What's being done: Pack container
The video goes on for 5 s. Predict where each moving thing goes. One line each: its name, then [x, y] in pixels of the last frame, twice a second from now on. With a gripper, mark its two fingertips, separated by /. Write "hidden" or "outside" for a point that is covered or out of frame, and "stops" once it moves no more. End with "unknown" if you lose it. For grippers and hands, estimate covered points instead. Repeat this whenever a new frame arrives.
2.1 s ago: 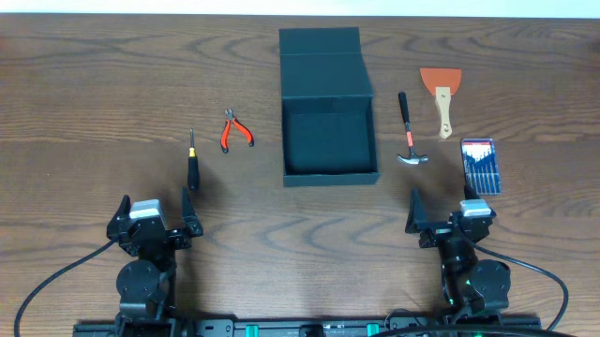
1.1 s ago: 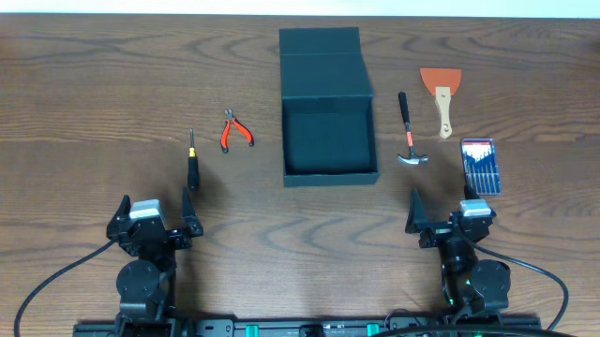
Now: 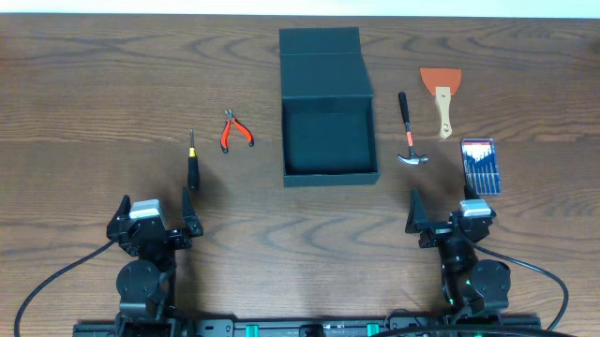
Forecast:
robot's right gripper: [421, 190]/[470, 185] [421, 190]/[470, 185] [421, 190]/[470, 185] [421, 189]/[470, 185] [444, 172]/[498, 173] [447, 108]/[509, 101] [413, 128]/[463, 122] [404, 145]/[449, 141] [400, 141]/[443, 137] [398, 160]/[439, 154] [402, 166]/[442, 161]

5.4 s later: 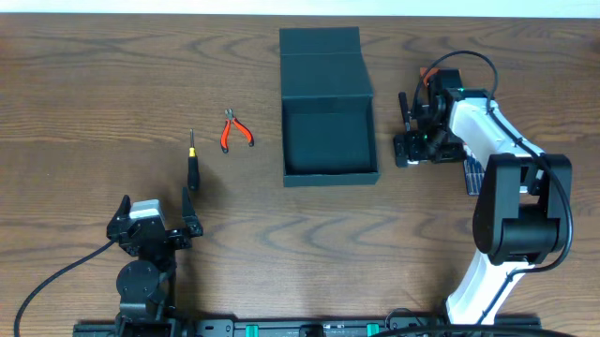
robot's right gripper: [397, 164]/[437, 161] [396, 161]/[436, 164] [393, 159]/[433, 162] [394, 159]/[434, 163] [394, 158]/[434, 162] [399, 158]/[432, 161] [396, 161]/[433, 161] [401, 163]/[430, 161] [402, 163]/[428, 161] [402, 163]/[428, 161] [400, 150]/[426, 148]

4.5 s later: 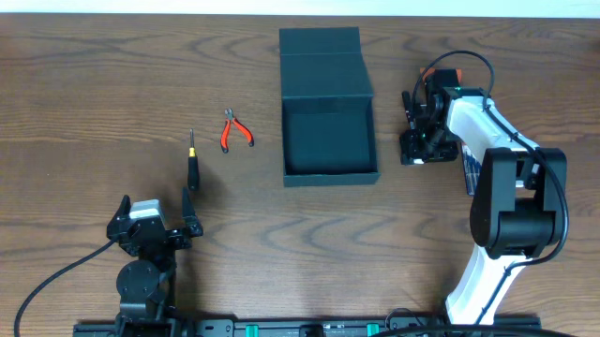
small claw hammer: [412, 128] [411, 118] [413, 81] [371, 75] [336, 82] [324, 100] [324, 119] [322, 130] [322, 136] [322, 144] [322, 151]
robot's right gripper: [402, 163]/[428, 161] [400, 150]/[426, 148] [401, 115]/[428, 112] [368, 105]/[395, 97] [335, 128]/[359, 114] [338, 141]/[361, 126] [341, 163]/[363, 149] [337, 170]/[356, 153] [337, 173]/[355, 156] [337, 183]/[355, 167] [334, 181]/[354, 163]

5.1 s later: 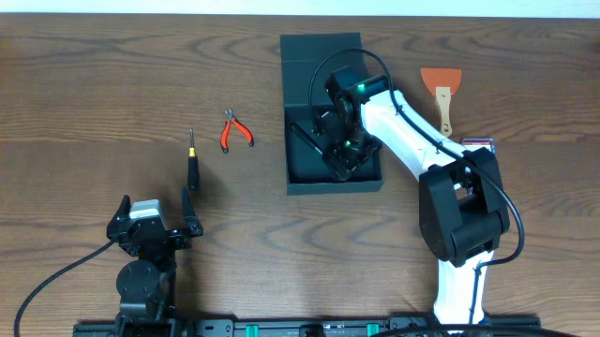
robot's right gripper: [333, 179]/[353, 162] [338, 119]/[366, 105] [441, 100]/[484, 97] [487, 119]/[533, 122] [466, 155]/[508, 156] [459, 169]/[501, 169] [459, 170]/[501, 170] [458, 173]/[499, 172] [458, 171]/[498, 171] [460, 172]/[492, 173] [461, 172]/[491, 173]

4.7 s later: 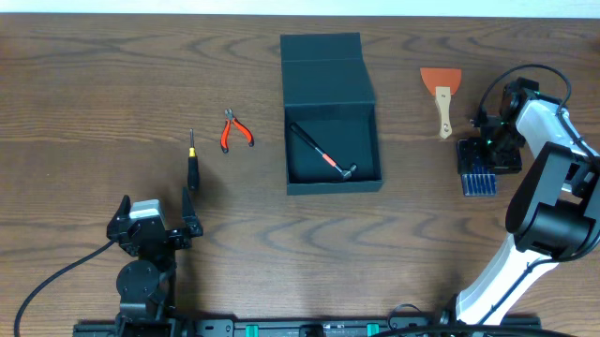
blue precision screwdriver set: [477, 168] [477, 168] [479, 155] [456, 117] [408, 98] [342, 112] [330, 129] [335, 151] [336, 160] stops
robot's right gripper: [460, 172]/[492, 173] [461, 172]/[490, 173] [463, 157]/[493, 159] [462, 114]/[493, 114] [382, 102]/[411, 92] [320, 126]/[346, 109] [315, 134]/[341, 117] [322, 169]/[346, 153] [323, 175]/[346, 159] [320, 174]/[347, 158] [343, 90]/[379, 75]

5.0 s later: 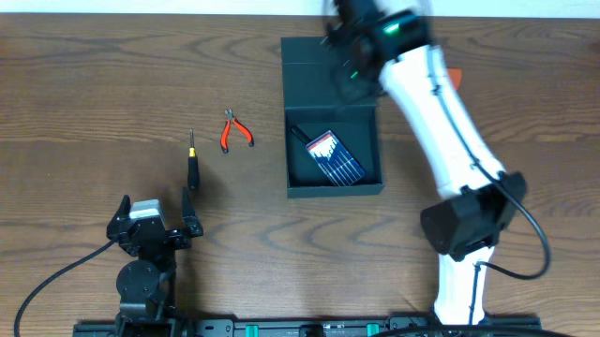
robot's left gripper: [131, 195]/[183, 186] [130, 195]/[183, 186] [130, 195]/[183, 186] [128, 195]/[181, 186] [135, 190]/[187, 182] [155, 124]/[205, 123] [172, 142]/[217, 141] [181, 164]/[223, 162] [167, 172]/[208, 162] [173, 177]/[213, 166] [185, 176]/[205, 170]
robot's right gripper: [343, 90]/[379, 75] [470, 77]/[515, 83] [464, 113]/[511, 122] stops

